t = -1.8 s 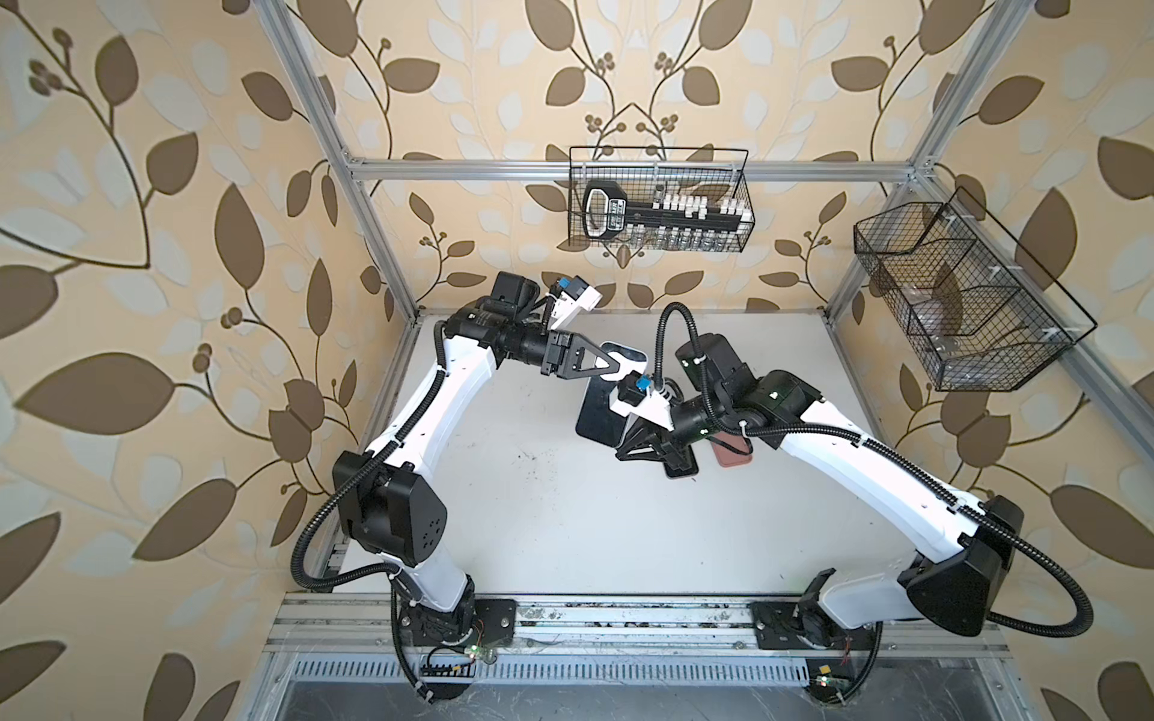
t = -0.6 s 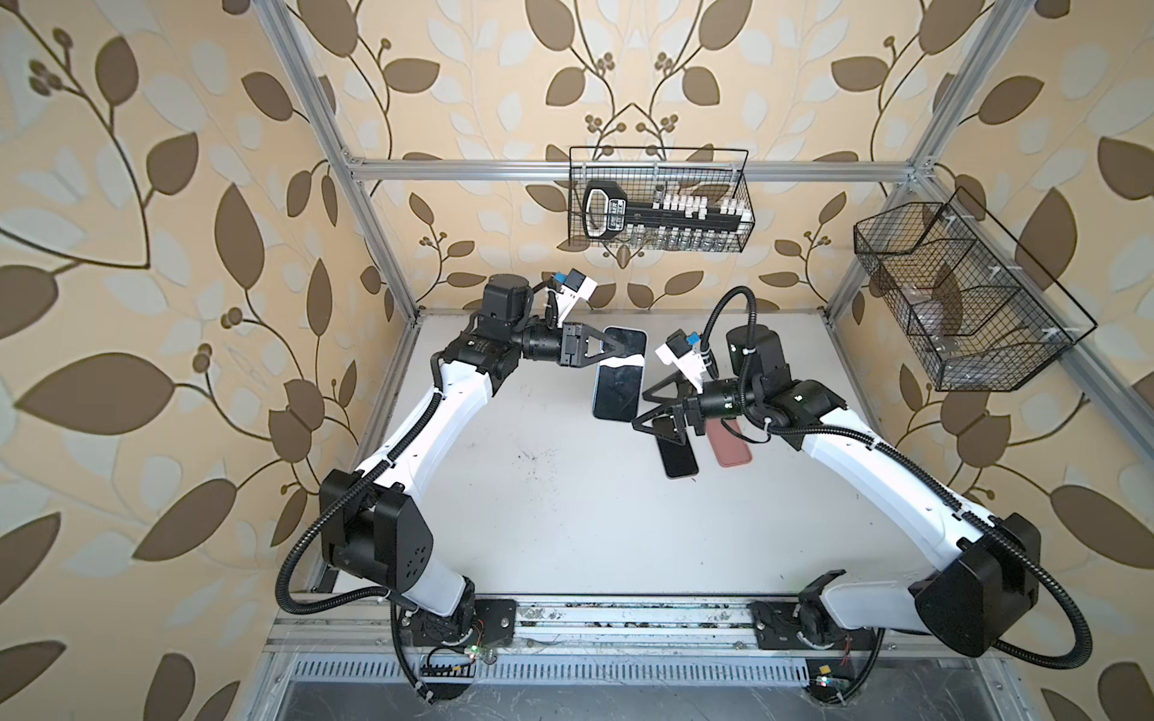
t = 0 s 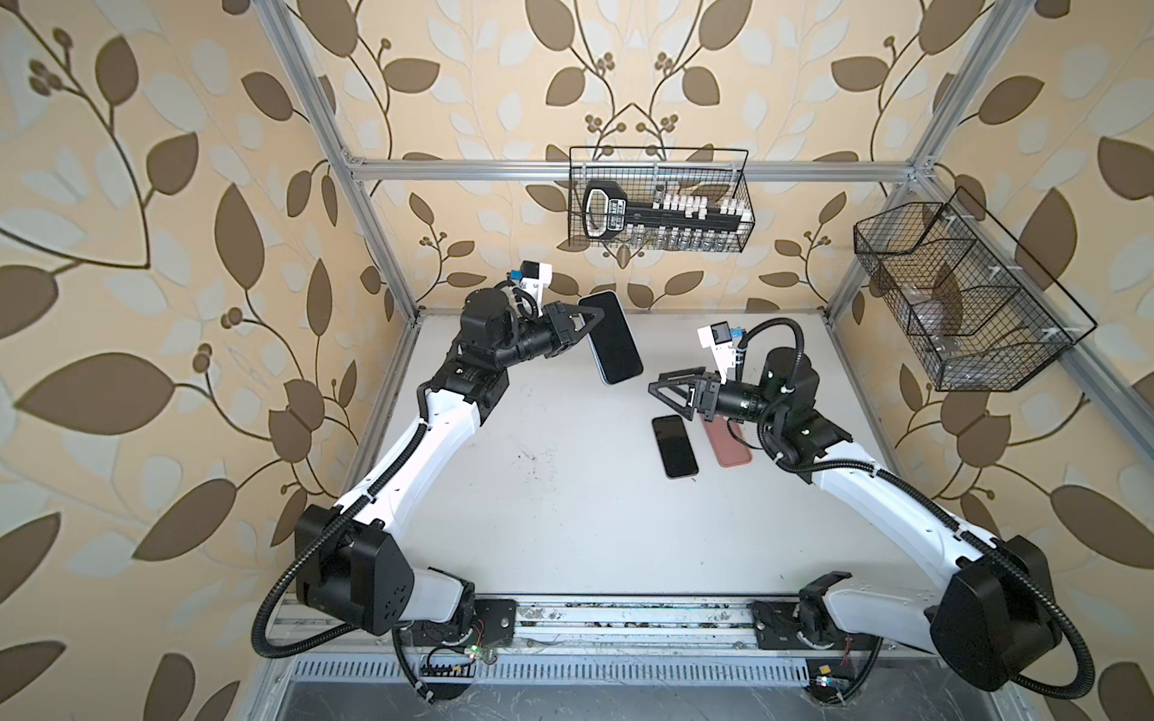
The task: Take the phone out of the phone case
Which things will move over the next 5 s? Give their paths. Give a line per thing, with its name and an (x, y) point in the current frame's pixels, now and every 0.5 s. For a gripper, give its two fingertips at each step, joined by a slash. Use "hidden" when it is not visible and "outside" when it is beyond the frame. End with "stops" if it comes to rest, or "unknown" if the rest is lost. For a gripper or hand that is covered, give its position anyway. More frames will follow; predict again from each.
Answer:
black smartphone: (611, 337) (608, 332) (612, 326) (615, 325) (618, 326) (617, 326) (618, 325) (618, 324) (627, 331) (636, 337) (640, 341)
light blue phone case: (611, 339) (608, 333) (612, 326) (615, 326) (618, 328) (617, 326) (618, 326) (618, 326) (627, 333) (636, 339) (640, 343)
robot's left gripper: (600, 314)/(602, 313) (590, 314)/(591, 311) (593, 307)/(593, 304) (600, 309)/(600, 306) (602, 310)/(602, 307) (601, 310)/(601, 306) (601, 306)/(600, 303) (602, 307)/(602, 304) (622, 322)/(622, 320) stops
robot's right gripper: (650, 387)/(660, 378) (645, 373)/(648, 372) (642, 372)/(645, 370) (642, 370)/(644, 369) (642, 368)/(644, 367) (642, 366)/(643, 364) (643, 364)/(644, 363) (645, 361)/(645, 360) (649, 353)/(649, 353) stops

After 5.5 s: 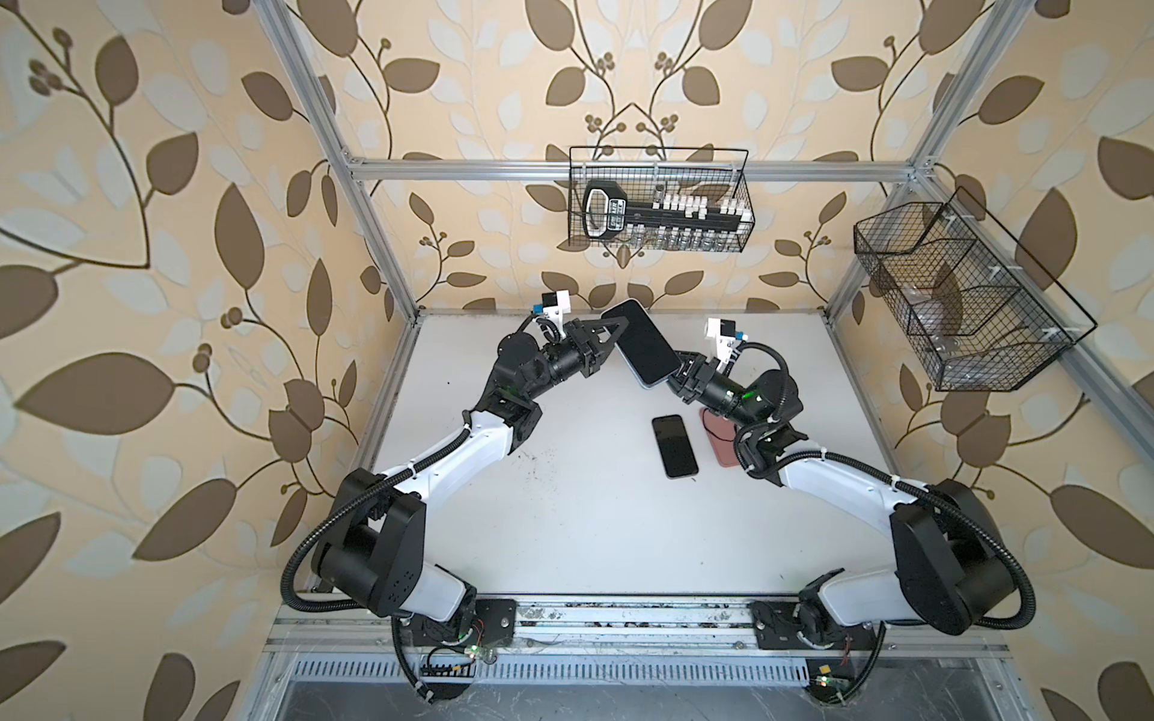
robot's left gripper: (626, 324)/(626, 322) (624, 337)/(628, 327) (621, 343)/(628, 328) (617, 349)/(629, 325) (612, 352)/(622, 323) (617, 375)/(625, 340) (631, 380)/(639, 341) (639, 377)/(644, 338) stops

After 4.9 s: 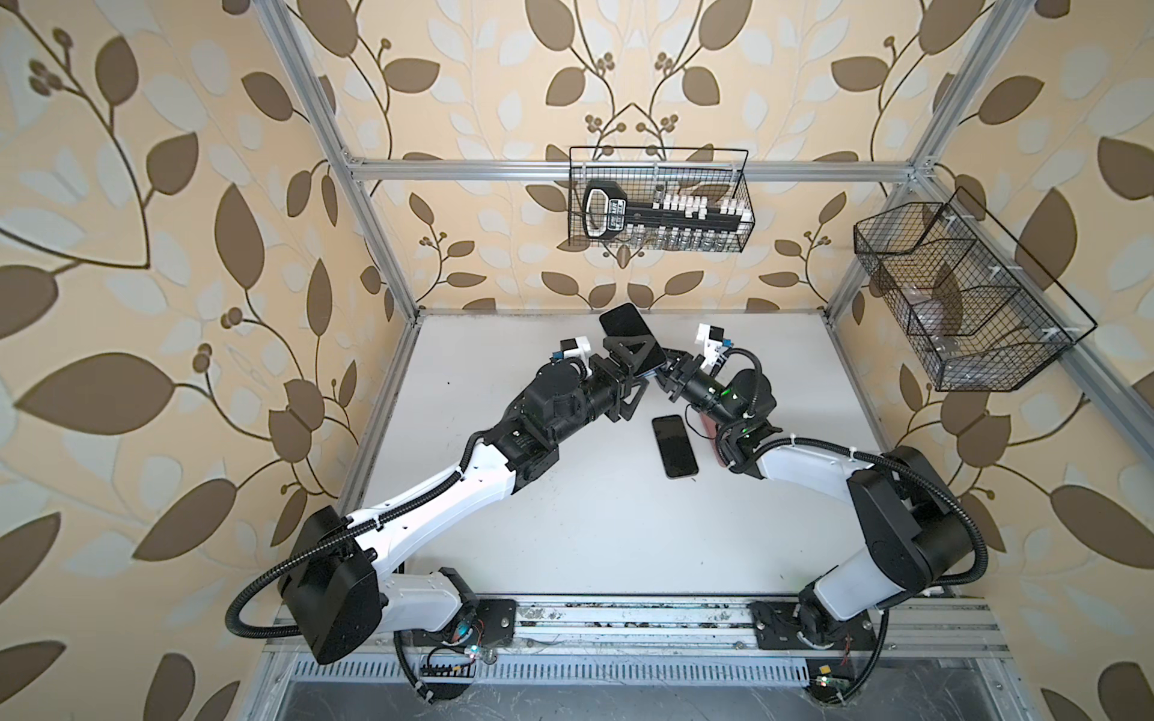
robot's left gripper: (647, 380)/(653, 340) (643, 377)/(651, 339) (638, 373)/(647, 338) (632, 369)/(640, 337) (632, 367)/(639, 338) (634, 362)/(639, 341) (635, 358)/(638, 348) (638, 353)/(639, 350) stops

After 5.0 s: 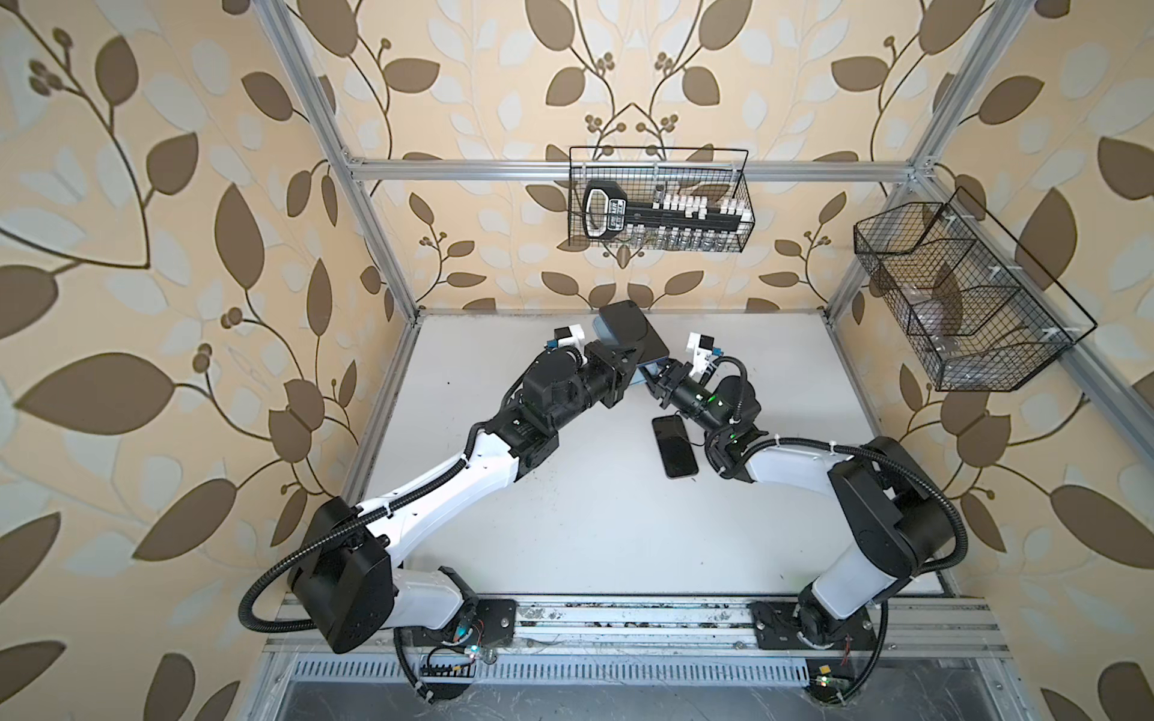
black smartphone: (633, 333) (631, 328) (605, 328) (600, 332) (606, 339) (608, 341) (608, 341) (608, 342) (610, 344) (608, 358) (600, 390)
light blue phone case: (626, 346) (624, 350) (704, 350) (775, 380) (772, 407) (768, 425) (767, 436) stops
robot's left gripper: (642, 349)/(643, 346) (640, 346)/(640, 342) (621, 346)/(622, 343) (605, 350)/(606, 347) (609, 357)/(610, 354) (611, 359)/(612, 356) (611, 359)/(612, 356) (612, 360)/(614, 358) (614, 362)/(615, 359) (611, 379)/(613, 376) (602, 407)/(603, 405)
robot's right gripper: (635, 355)/(634, 356) (637, 357)/(637, 359) (699, 354)/(699, 356) (782, 388)/(783, 390) (782, 412)/(783, 415) (780, 431)/(781, 433) (778, 442)/(781, 447) (780, 440)/(789, 456) (789, 441)/(804, 463) (778, 401)/(807, 428) (740, 394)/(769, 415)

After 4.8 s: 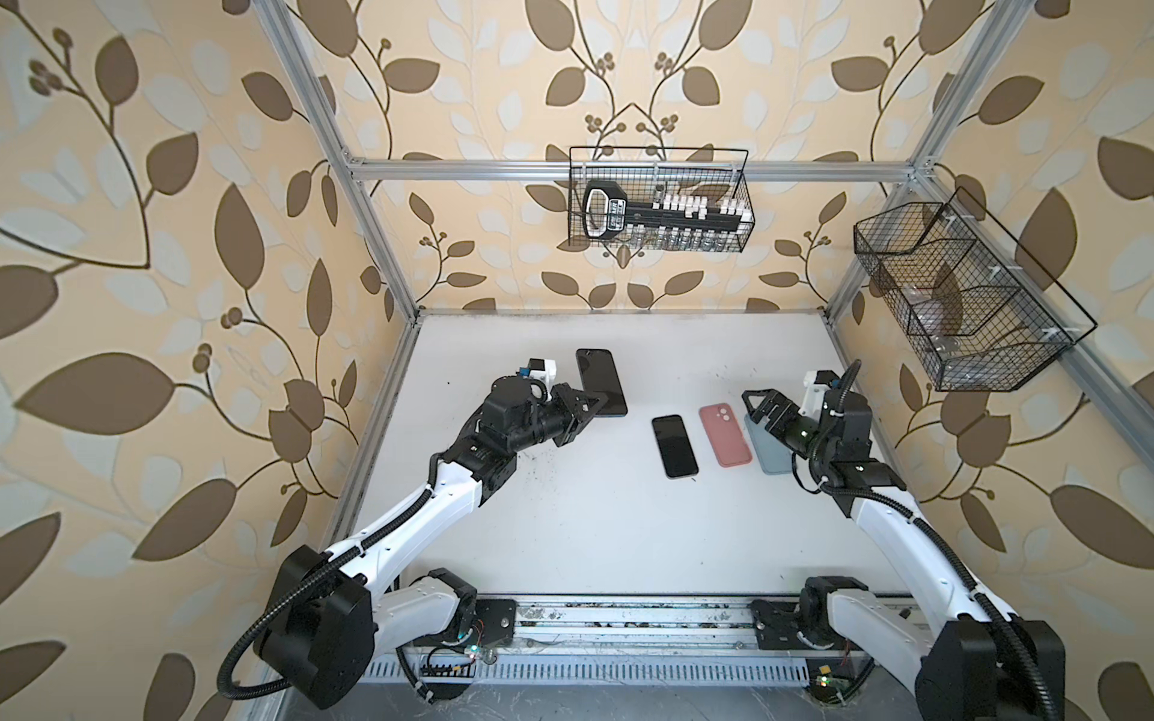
black smartphone: (602, 382) (597, 406) (599, 416) (600, 433) (609, 442) (610, 444) (611, 446) stops
robot's left gripper: (604, 400)/(605, 398) (599, 424)/(600, 422) (599, 434)/(601, 432) (601, 449)/(603, 447) (610, 456)/(611, 454) (614, 462)/(615, 459) (614, 463)/(615, 460) (612, 464)/(616, 457) (608, 470)/(613, 459) stops

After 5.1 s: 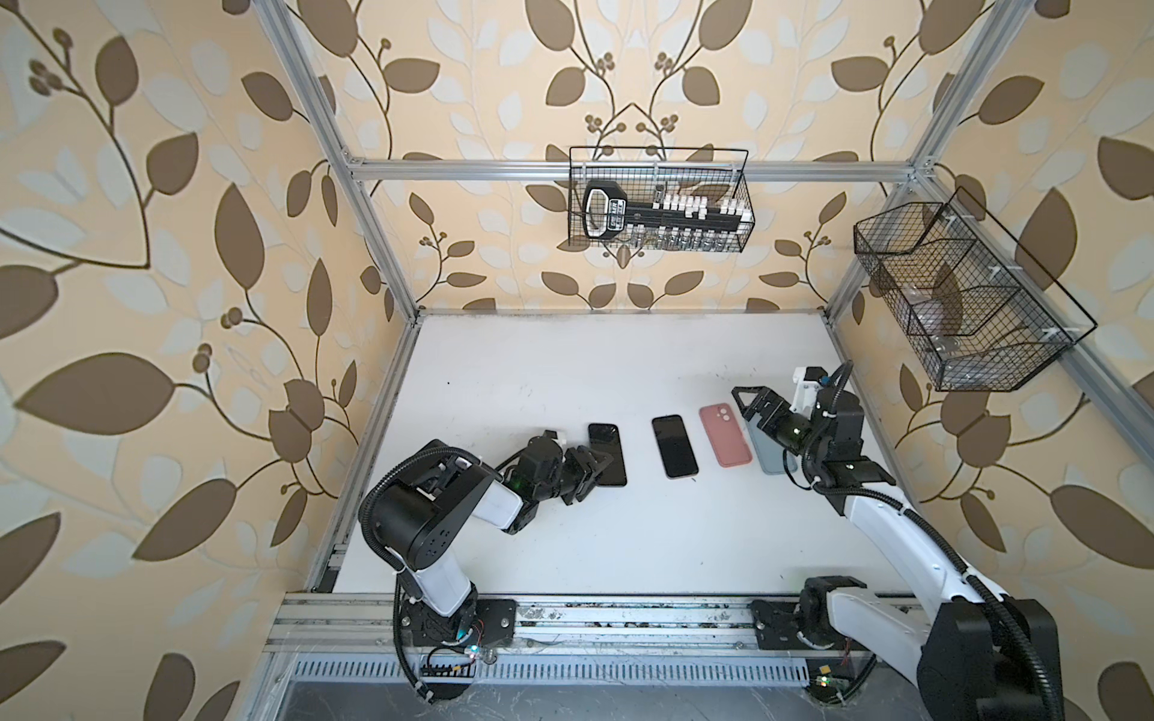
robot's left gripper: (601, 477)/(611, 459) (593, 479)/(608, 458) (587, 463)/(615, 438) (564, 428)/(600, 412) (507, 398)/(549, 382) (451, 390)/(498, 376) (424, 422)/(468, 405) (434, 421)/(476, 406) (436, 419)/(479, 406) (439, 423)/(481, 410) (440, 429)/(482, 416)
robot's right gripper: (735, 390)/(761, 411) (735, 390)/(761, 411) (735, 391)/(762, 411) (739, 380)/(769, 395) (735, 366)/(774, 371) (734, 360)/(780, 359) (734, 376)/(781, 372) (757, 397)/(801, 400) (755, 410)/(800, 411) (748, 411)/(795, 409) (743, 419)/(789, 416)

